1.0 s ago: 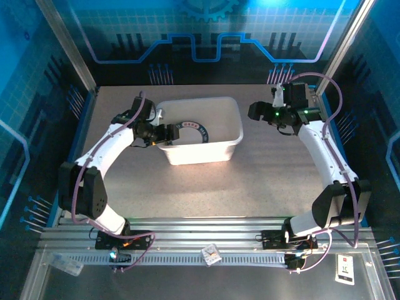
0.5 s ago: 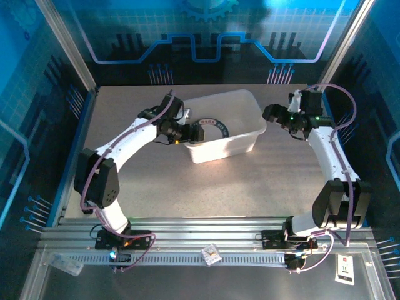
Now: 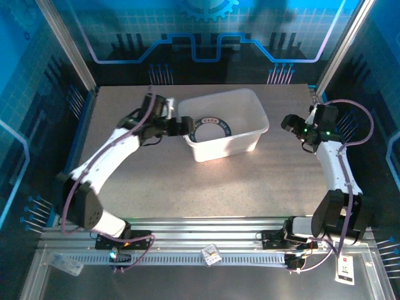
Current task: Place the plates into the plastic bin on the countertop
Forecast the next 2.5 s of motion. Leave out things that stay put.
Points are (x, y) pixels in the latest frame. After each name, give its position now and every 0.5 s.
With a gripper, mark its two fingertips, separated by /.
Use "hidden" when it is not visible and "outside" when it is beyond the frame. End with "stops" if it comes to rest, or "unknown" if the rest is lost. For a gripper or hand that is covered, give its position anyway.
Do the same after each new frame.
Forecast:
robot's left gripper: (170, 128)/(191, 126) (120, 156)/(141, 147) (118, 152)/(139, 146) (127, 144)/(148, 142) (129, 142)/(150, 141) (129, 141)/(150, 140)
robot's right gripper: (286, 123)/(302, 132) (271, 148)/(293, 153) (259, 146)/(281, 145) (262, 143)/(284, 142) (260, 139)/(281, 136) (260, 139)/(281, 137)

